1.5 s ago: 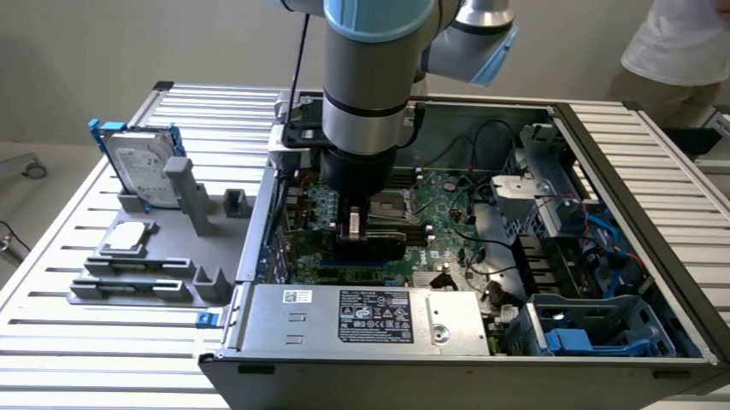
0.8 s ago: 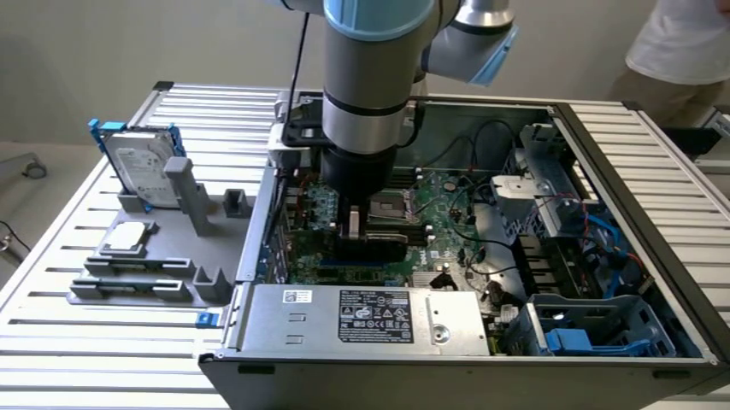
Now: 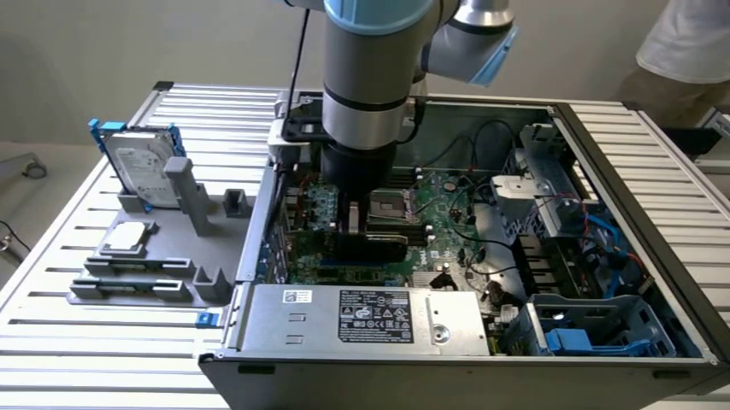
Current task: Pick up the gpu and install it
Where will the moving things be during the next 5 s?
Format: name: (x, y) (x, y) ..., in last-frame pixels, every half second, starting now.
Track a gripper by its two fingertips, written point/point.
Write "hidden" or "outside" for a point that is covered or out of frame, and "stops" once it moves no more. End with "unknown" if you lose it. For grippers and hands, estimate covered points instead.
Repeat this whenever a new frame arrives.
gripper: (348, 228)/(348, 250) (348, 222)/(348, 245) (348, 211)/(348, 234) (348, 206)/(348, 223) (350, 210)/(350, 211) (362, 207)/(362, 208) stops

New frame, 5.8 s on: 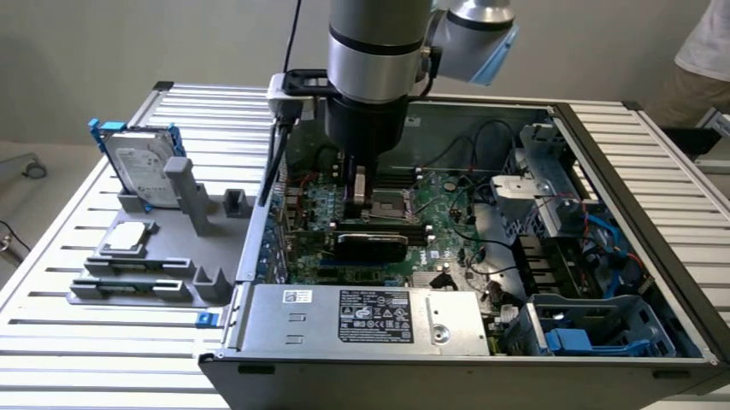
gripper: (352, 213)/(352, 213) (352, 218)/(352, 218) (352, 223)/(352, 223) (352, 227)/(352, 227) (351, 228)/(351, 228) (351, 227)/(351, 228) (351, 228)/(351, 229) (351, 229)/(351, 229) (351, 230)/(351, 230) (351, 229)/(351, 230) (351, 223)/(351, 223)

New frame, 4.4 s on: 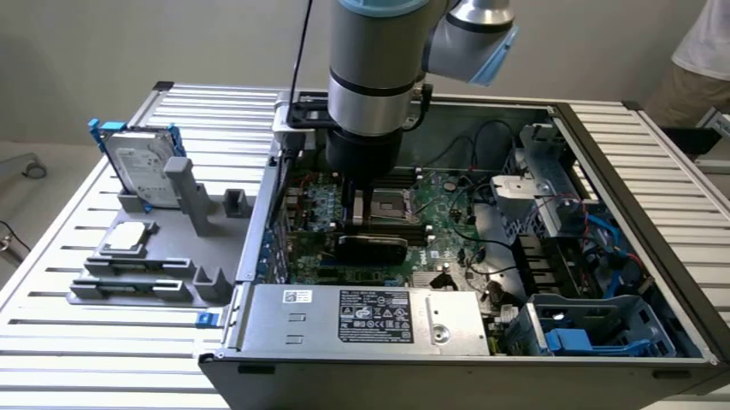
gripper: (351, 230)/(351, 230) (351, 224)/(351, 225) (345, 221)/(345, 222) (331, 221)/(331, 221) (319, 220)/(319, 220) (313, 219)/(313, 220) (304, 219)/(304, 220) (298, 219)/(298, 220) stops

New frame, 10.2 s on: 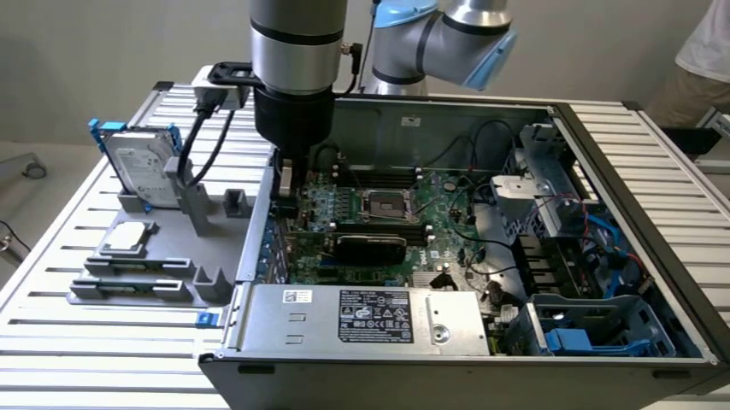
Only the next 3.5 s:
gripper: (291, 214)/(291, 214) (293, 214)/(292, 214) (300, 212)/(300, 212) (310, 206)/(310, 207) (319, 199)/(319, 200) (327, 193)/(327, 193) (337, 190)/(337, 191) (348, 191)/(348, 191)

